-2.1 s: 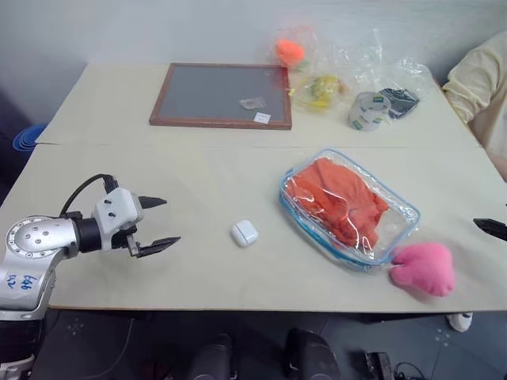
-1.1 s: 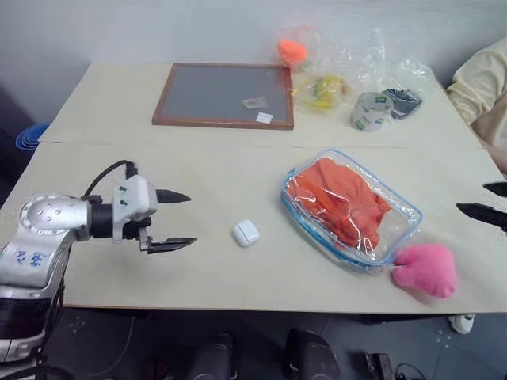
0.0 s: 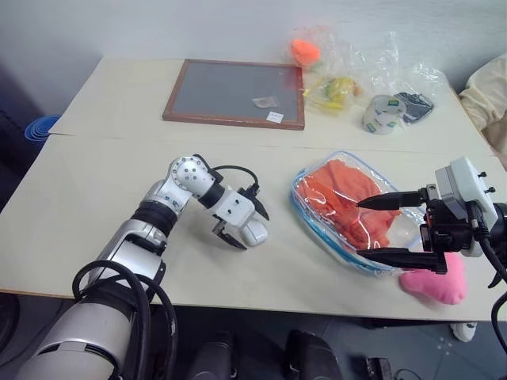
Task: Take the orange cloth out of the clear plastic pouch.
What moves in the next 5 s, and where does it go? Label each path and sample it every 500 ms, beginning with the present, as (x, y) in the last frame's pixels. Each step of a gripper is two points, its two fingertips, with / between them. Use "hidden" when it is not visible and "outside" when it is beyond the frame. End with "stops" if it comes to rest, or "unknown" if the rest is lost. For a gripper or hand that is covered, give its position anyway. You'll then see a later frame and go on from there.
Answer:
white earbud case: (253, 232) (252, 226) (248, 225) (251, 225) (252, 225) (251, 224) (193, 227) (56, 242) (31, 253) (27, 256) hidden
left gripper: (269, 221)/(247, 249) (261, 221)/(250, 237) (254, 211)/(250, 229) (256, 195)/(262, 220) (249, 200)/(264, 229) (252, 210)/(264, 238) (191, 217)/(207, 233) (56, 235)/(72, 236) (48, 246)/(60, 245) (178, 212)/(184, 262) (218, 220)/(211, 270)
right gripper: (356, 204)/(356, 252) (351, 201)/(350, 249) (337, 197)/(337, 245) (328, 196)/(328, 241) (328, 195)/(328, 240) (330, 191)/(328, 237) (311, 190)/(314, 235) (282, 179)/(287, 221) (287, 181)/(289, 222) (319, 200)/(306, 237) (347, 216)/(326, 241)

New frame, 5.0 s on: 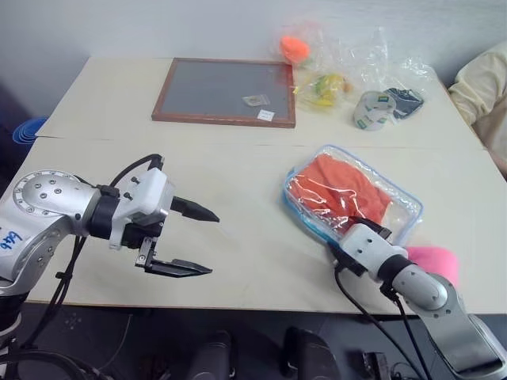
clear plastic pouch with blue trim: (351, 202) (345, 196) (267, 195) (261, 201) (266, 201) (266, 201) (266, 200) (261, 200) (269, 200) (265, 198) (265, 195)
orange cloth: (339, 195) (333, 192) (259, 194) (253, 199) (257, 199) (257, 199) (258, 198) (254, 198) (259, 198) (257, 195) (258, 192)
pink plush keychain: (428, 271) (425, 269) (379, 241) (375, 237) (378, 240) (363, 244) (321, 255) (280, 261) (298, 260) (268, 254) (233, 246)
left gripper: (220, 220)/(213, 271) (222, 219)/(216, 268) (213, 222)/(209, 273) (209, 223)/(208, 275) (213, 219)/(212, 272) (217, 216)/(215, 267) (217, 215)/(217, 265) (223, 215)/(226, 262) (271, 212)/(269, 257) (253, 222)/(254, 255) (221, 227)/(224, 244)
right gripper: (349, 217)/(327, 241) (334, 228)/(327, 232) (278, 228)/(278, 232) (273, 224)/(271, 256) (387, 203)/(378, 232) (370, 228)/(367, 246) (333, 236)/(331, 256) (276, 237)/(280, 264) (320, 192)/(320, 233) (327, 199)/(329, 228) (322, 210)/(324, 225)

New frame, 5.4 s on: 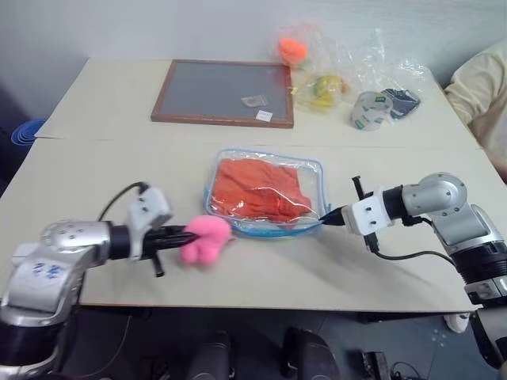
clear plastic pouch with blue trim: (265, 193) (269, 197) (275, 199) (275, 199) (275, 196) (269, 187) (265, 188) (263, 186) (261, 183) (253, 180) (253, 183)
orange cloth: (259, 190) (262, 193) (267, 196) (266, 196) (267, 192) (261, 187) (257, 189) (254, 186) (252, 183) (247, 177) (242, 182)
pink plush keychain: (204, 239) (185, 236) (182, 234) (181, 234) (185, 236) (188, 233) (192, 236) (191, 235) (193, 235) stops
left gripper: (196, 231)/(200, 236) (166, 223)/(179, 237) (156, 174)/(173, 211) (246, 199)/(244, 238) (250, 218)/(250, 221) (252, 199)/(253, 202) (253, 205)/(253, 208) (255, 201)/(256, 204) (253, 192)/(254, 196) (259, 190)/(260, 193) (258, 194)/(259, 197)
right gripper: (318, 218)/(320, 222) (329, 211)/(332, 232) (352, 212)/(354, 253) (341, 218)/(337, 256) (341, 221)/(337, 259) (289, 231)/(288, 238) (279, 209)/(276, 217) (292, 191)/(275, 218) (284, 183)/(274, 210) (258, 184)/(257, 207) (257, 192)/(255, 201)

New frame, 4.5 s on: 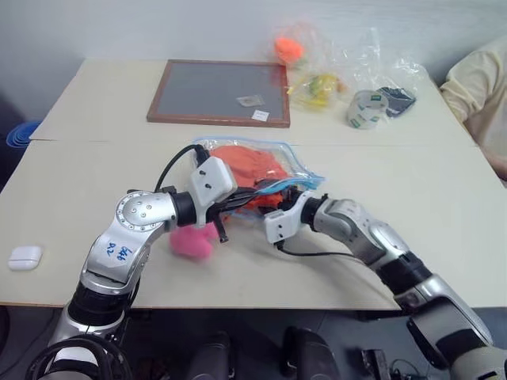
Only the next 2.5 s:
clear plastic pouch with blue trim: (253, 180) (253, 183) (257, 180) (258, 187) (259, 193) (261, 198)
orange cloth: (247, 177) (242, 182) (258, 186) (302, 190) (345, 194) (384, 198)
pink plush keychain: (193, 234) (196, 237) (204, 234) (206, 237) (207, 240) (208, 242)
left gripper: (259, 190)/(260, 193) (258, 194)/(259, 197) (252, 179)/(253, 182) (244, 194)/(246, 206) (237, 209)/(240, 230) (213, 215)/(222, 250)
right gripper: (258, 184)/(257, 207) (257, 192)/(255, 201) (269, 190)/(270, 194) (313, 194)/(310, 208) (357, 198)/(350, 222) (414, 199)/(399, 237)

